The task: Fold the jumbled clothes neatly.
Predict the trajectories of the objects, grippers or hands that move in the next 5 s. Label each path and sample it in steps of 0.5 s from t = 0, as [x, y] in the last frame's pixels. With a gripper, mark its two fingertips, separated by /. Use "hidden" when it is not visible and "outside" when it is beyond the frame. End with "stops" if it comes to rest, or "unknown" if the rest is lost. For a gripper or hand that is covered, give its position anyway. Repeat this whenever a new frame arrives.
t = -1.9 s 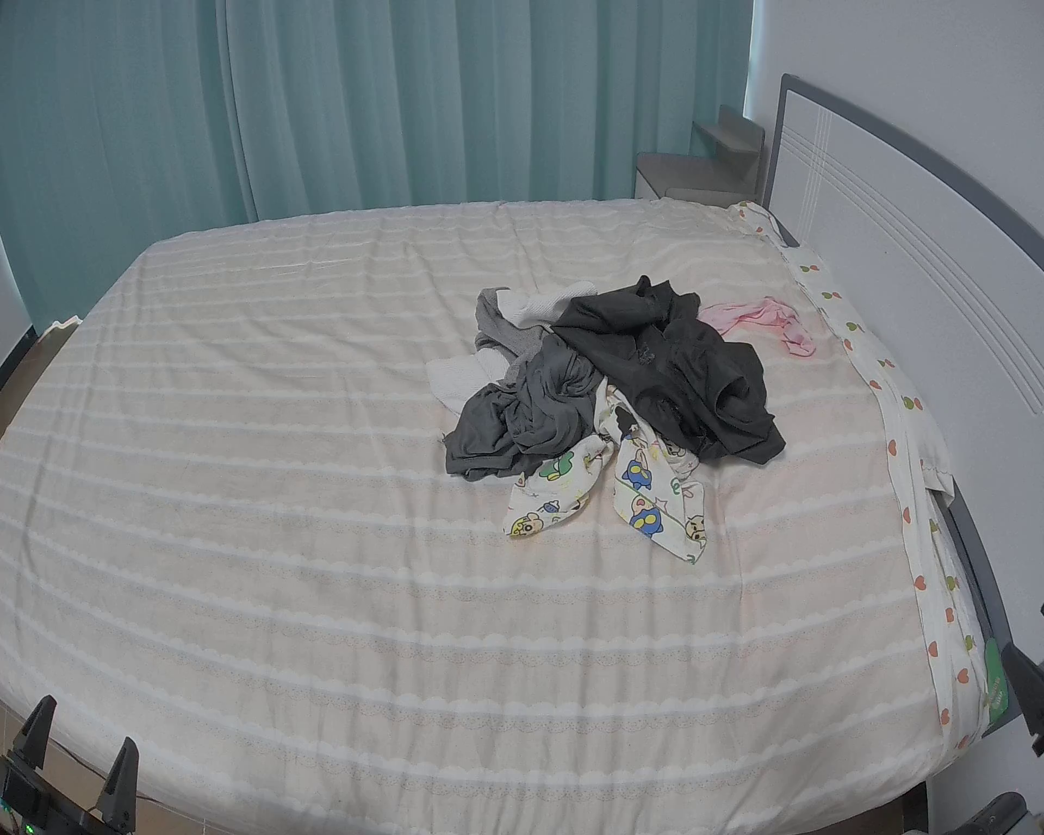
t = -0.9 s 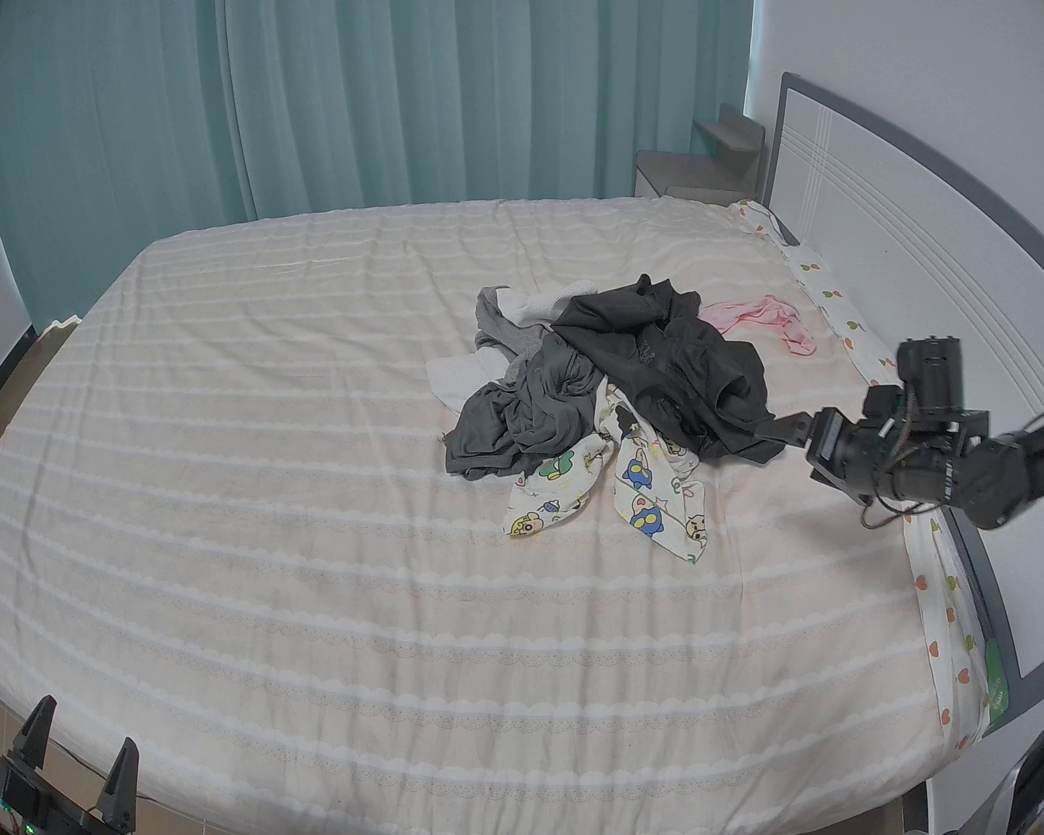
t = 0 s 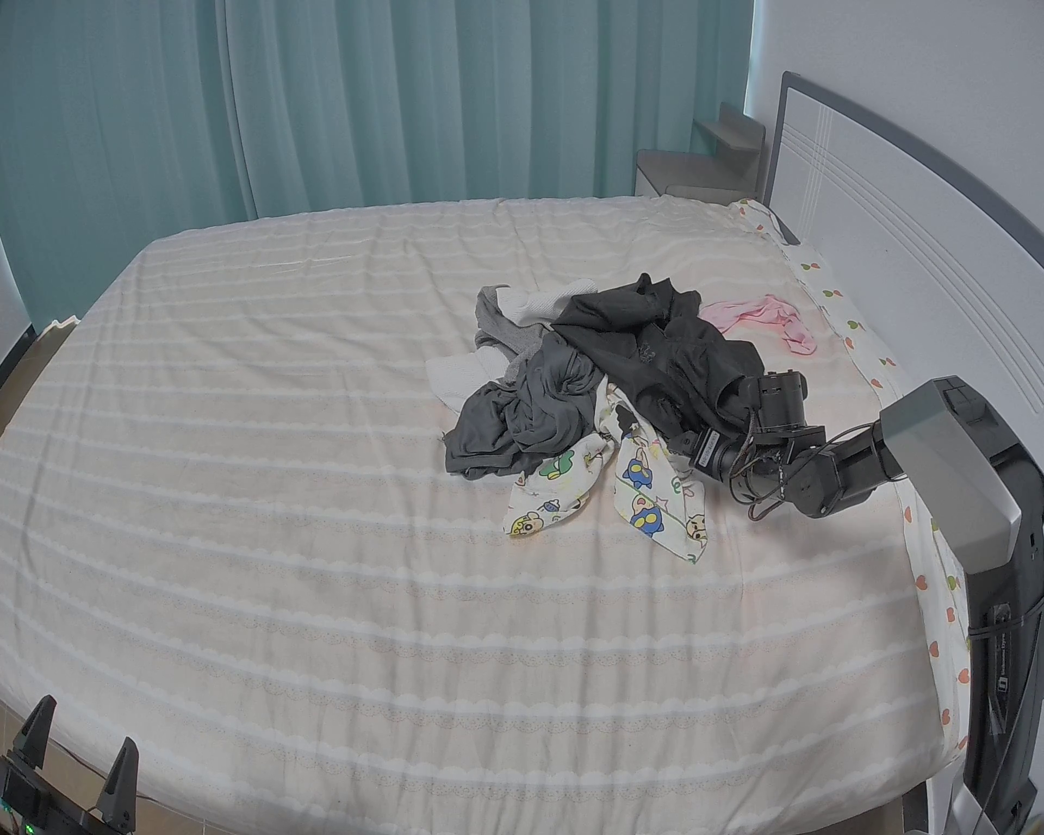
white cartoon-print pajama shirt: [617, 473] [617, 473] [615, 475] [614, 477] [616, 483] [623, 496] [620, 509] stops
robot's right gripper: [671, 440]/[725, 472] [648, 465]/[705, 490] [627, 465]/[687, 483] [660, 486]/[663, 487] [666, 500]/[669, 500] [676, 557]/[678, 558] [670, 574]/[685, 579] [630, 556]/[682, 570] [605, 555]/[670, 557] [616, 562]/[622, 561] [623, 548]/[627, 549]

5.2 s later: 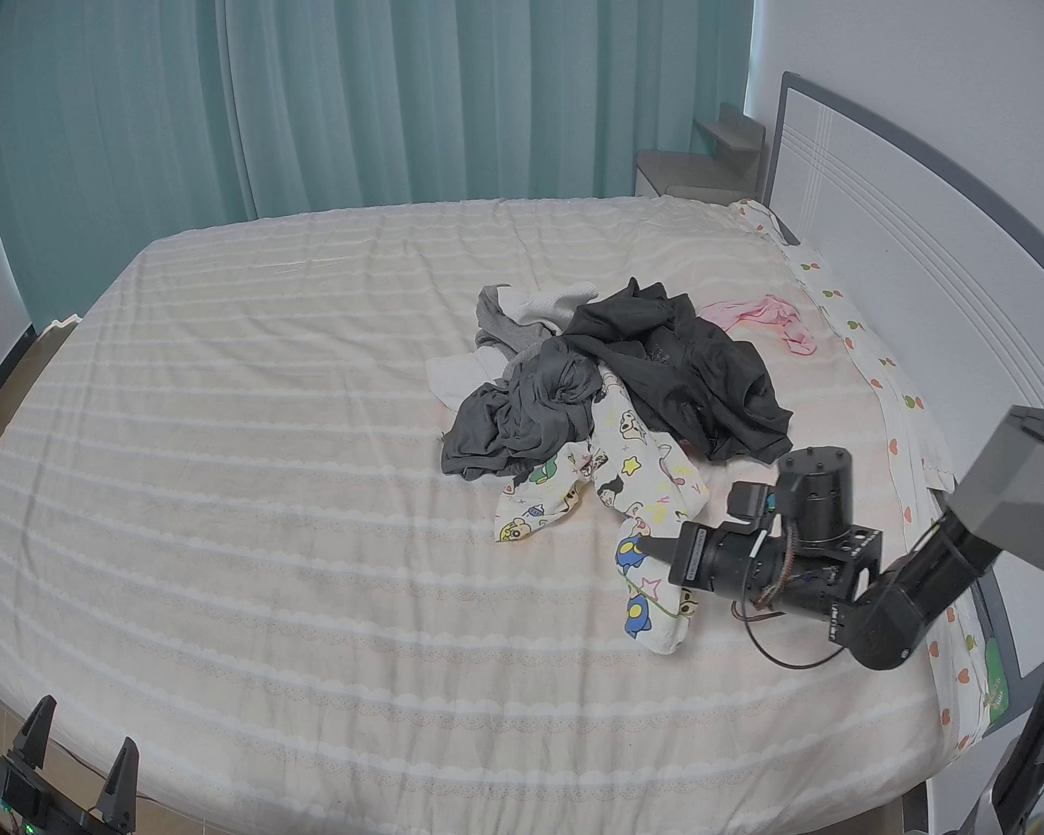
white cartoon-print pajama shirt: [621, 504] [652, 488] [679, 486] [697, 491] [711, 494] [711, 487] [711, 479] [713, 476] [719, 473] [747, 453] [763, 456]
robot's left gripper: [51, 704]/[125, 744] [54, 704]/[129, 747] outside/[28, 670] [216, 627]/[272, 723] [349, 663]/[403, 754] [392, 602]/[488, 658] [479, 552]/[591, 571] [488, 531]/[600, 533] [478, 573]/[587, 588] [489, 579]/[594, 593] [523, 596]/[569, 603]
robot's right gripper: [638, 537]/[642, 538] [701, 475]/[703, 477] [722, 377]/[723, 379] [713, 259]/[713, 264] [746, 171]/[744, 180] [725, 154]/[723, 164] [710, 155]/[708, 165] [713, 168]/[711, 177] [726, 162]/[724, 172] [777, 122]/[773, 132] [814, 121]/[809, 131]

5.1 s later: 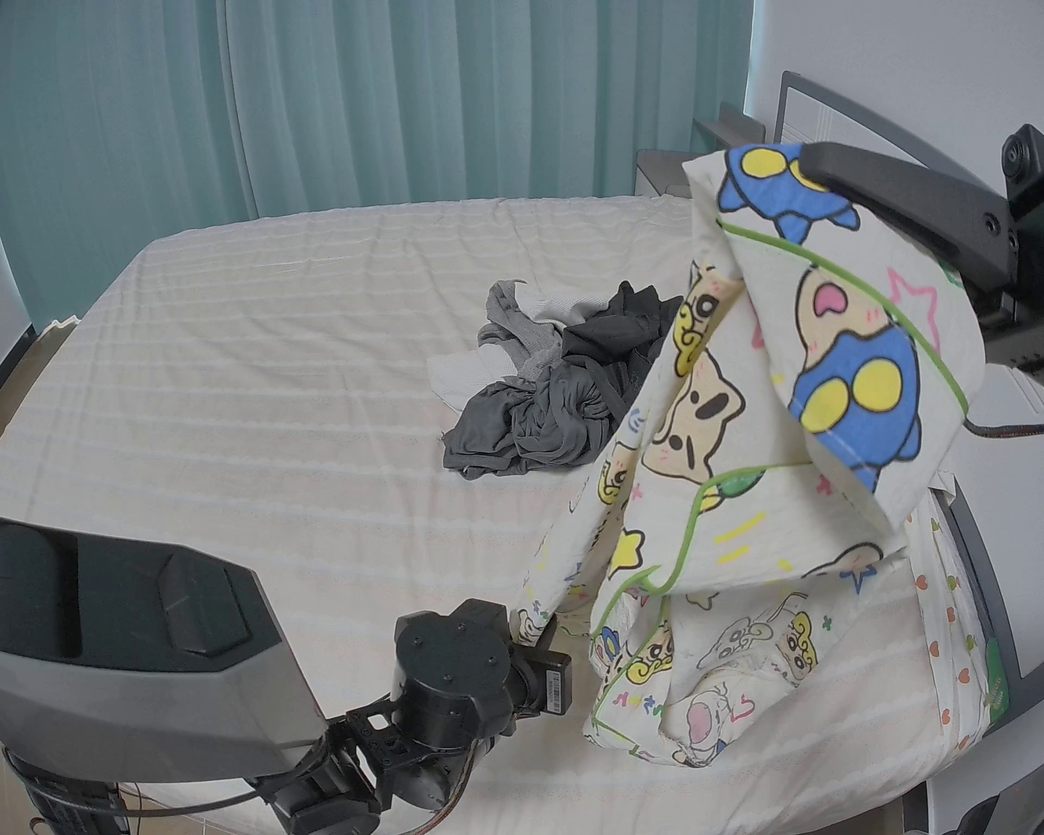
white cartoon-print pajama shirt: [767, 457] [770, 486] [705, 470] [667, 461] [629, 452] [606, 448] [600, 450] [590, 450] [581, 448] [577, 440] [568, 436]
robot's left gripper: [533, 608]/[547, 610] [489, 600]/[494, 601] [335, 356]/[339, 355] [224, 187]/[228, 184] [184, 314]/[187, 312] [169, 312]/[172, 311] [163, 313]/[166, 311] [155, 310]/[158, 308] [150, 310]/[153, 309] [145, 309]/[147, 307] [138, 308]/[141, 307]
robot's right gripper: [815, 127]/[811, 136] [853, 182]/[851, 189] [936, 231]/[934, 237] [995, 150]/[992, 156] [1001, 248]/[997, 253] [1006, 248]/[1002, 253] [1005, 250]/[1000, 255] [998, 251]/[994, 256] [980, 243]/[976, 249] [963, 233]/[959, 239] [944, 224]/[940, 230]

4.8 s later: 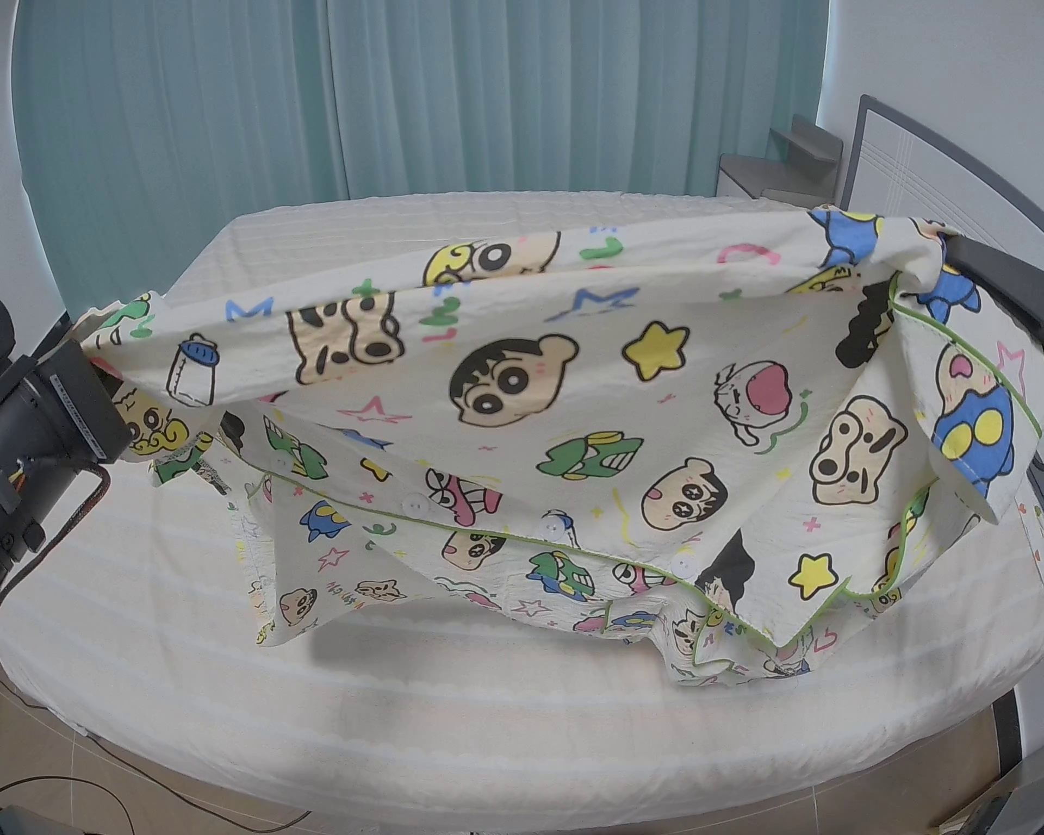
white cartoon-print pajama shirt: [574, 437] [559, 435] [556, 440] [567, 445] [581, 469] [609, 539] [603, 577] [581, 591] [564, 612] [557, 612] [551, 607]
robot's left gripper: [143, 309]/[146, 308] [128, 307]/[131, 305] [127, 313]/[130, 311] [125, 338]/[128, 336] [113, 342]/[116, 341] [131, 432]/[133, 432] [195, 515]/[199, 515] [261, 480]/[264, 480] [327, 476]/[330, 476] [360, 469]/[363, 469] [331, 474]/[390, 450]
robot's right gripper: [952, 226]/[948, 232] [933, 229]/[929, 234] [924, 237]/[919, 243] [953, 261]/[948, 266] [1029, 262]/[1022, 266] [1003, 300]/[997, 303] [866, 378]/[866, 380] [807, 374]/[809, 376] [755, 407]/[758, 408] [725, 431]/[728, 432] [682, 412]/[713, 433]

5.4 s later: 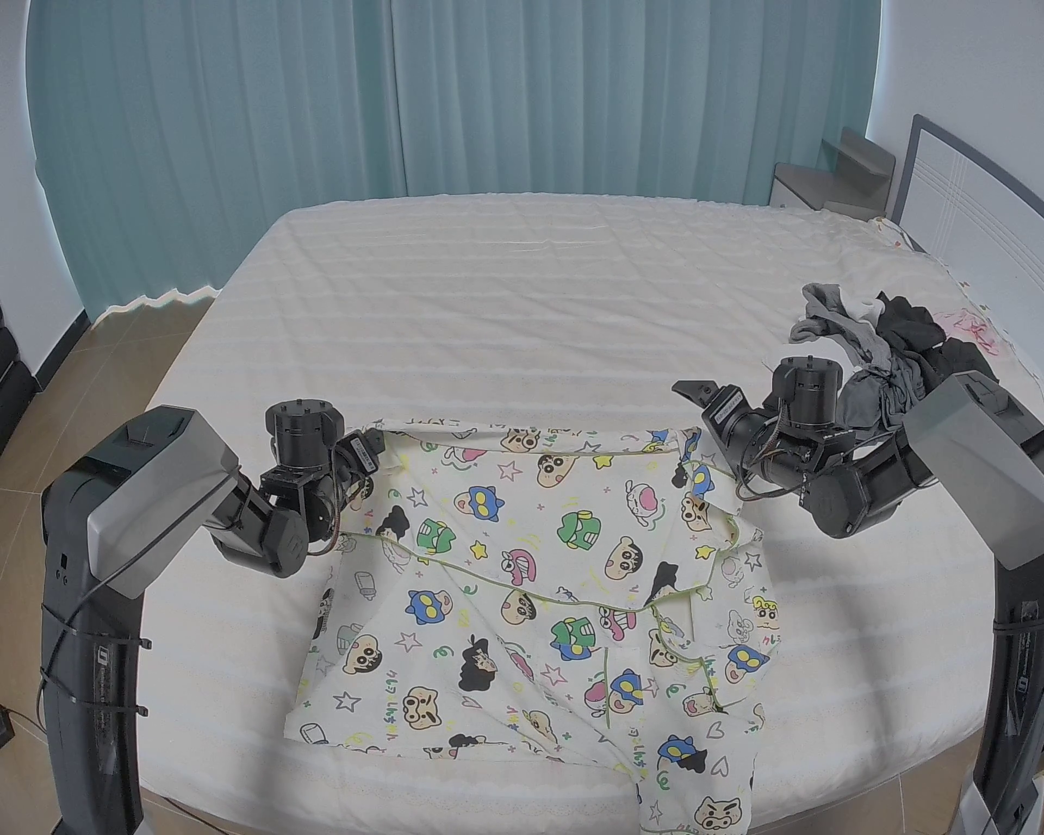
robot's left gripper: [309, 459]/[368, 426] [282, 464]/[336, 429] [282, 495]/[338, 463] [282, 500]/[340, 468] [283, 504]/[340, 472] [287, 513]/[345, 482] [275, 575]/[326, 534] [261, 584]/[304, 534] [260, 583]/[302, 533] [260, 583]/[302, 533] [260, 591]/[309, 549]
robot's right gripper: [677, 381]/[710, 436] [720, 363]/[736, 432] [734, 376]/[747, 449] [734, 393]/[742, 467] [736, 358]/[752, 436] [753, 432]/[793, 492] [792, 591]/[835, 591] [758, 594]/[799, 599] [741, 598]/[782, 603] [755, 601]/[757, 602] [813, 588]/[815, 588]

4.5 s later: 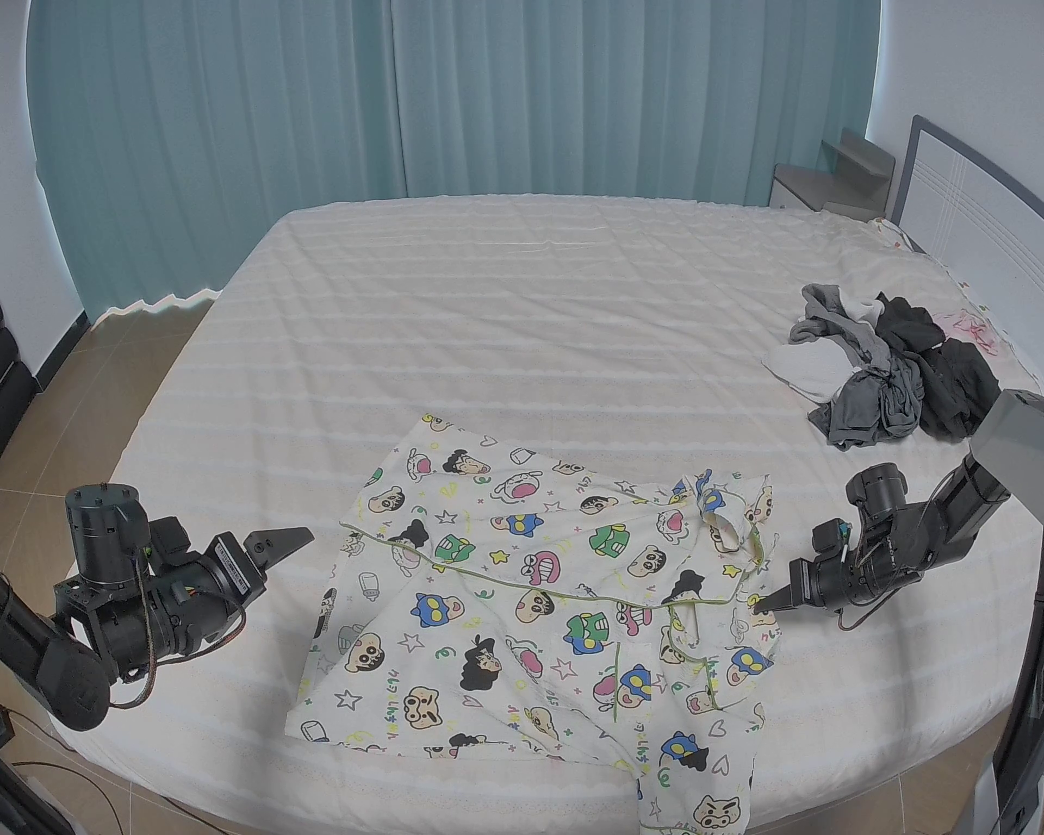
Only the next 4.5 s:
white cartoon-print pajama shirt: [548, 608] [558, 609] [573, 611] [586, 613] stops
robot's left gripper: [260, 583]/[302, 533] [260, 591]/[309, 549] [268, 601]/[319, 561] [276, 617]/[329, 578] [339, 621]/[396, 582] [358, 650]/[419, 612] [369, 661]/[425, 614] [366, 668]/[422, 611] [368, 656]/[421, 595] [373, 651]/[422, 588]
robot's right gripper: [755, 601]/[757, 602] [813, 588]/[815, 588] [853, 586]/[855, 587] [864, 577]/[874, 581] [869, 553]/[903, 585] [881, 545]/[907, 584] [884, 555]/[908, 591] [875, 567]/[900, 600] [871, 575]/[896, 607] [870, 578]/[895, 610]

